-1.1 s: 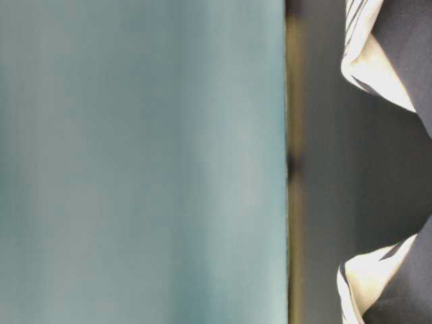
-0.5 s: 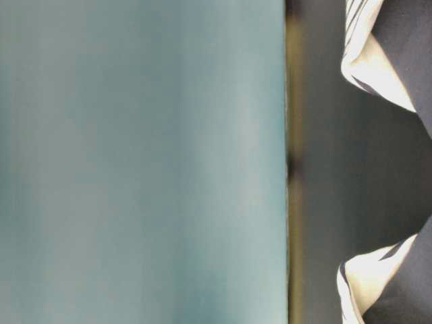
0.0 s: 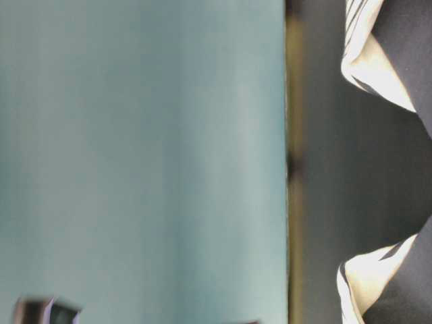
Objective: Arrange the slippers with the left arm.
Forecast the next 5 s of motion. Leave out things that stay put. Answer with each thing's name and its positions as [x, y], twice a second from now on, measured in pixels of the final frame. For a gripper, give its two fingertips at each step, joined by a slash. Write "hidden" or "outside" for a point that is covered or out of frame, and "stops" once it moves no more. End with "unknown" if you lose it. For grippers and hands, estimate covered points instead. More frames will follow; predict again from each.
navy slipper with striped cream strap: [395, 287] [395, 287] [394, 288] [378, 290] [327, 261] [360, 251] [385, 241] [388, 231] stops
black and white robot gripper: outside outside [376, 315]/[362, 311] [357, 308]/[352, 306] [300, 246]/[295, 244] [329, 230]/[325, 229] [352, 225]/[346, 223] [364, 217]/[344, 213] [373, 196]/[323, 184] [341, 72]/[282, 51] [391, 20]/[339, 5]

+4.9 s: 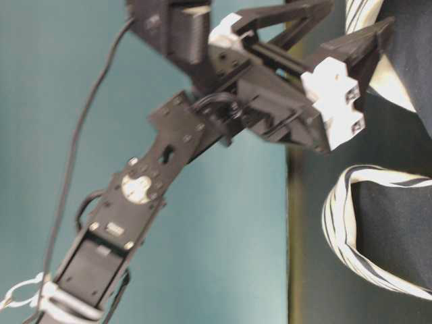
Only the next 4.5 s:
navy slipper with striped cream strap: [395, 51] [396, 51] [356, 44] [321, 102] [327, 111] [349, 108] [372, 105] [386, 103] stops
black and white robot gripper: [394, 22]/[333, 4] [380, 10]/[361, 8] [328, 19]/[323, 17] [302, 100]/[298, 98] [310, 117]/[306, 115] [323, 113]/[317, 111] [335, 109]/[329, 107] [346, 98]/[330, 101] [314, 104]/[298, 119] [241, 158]/[228, 158]

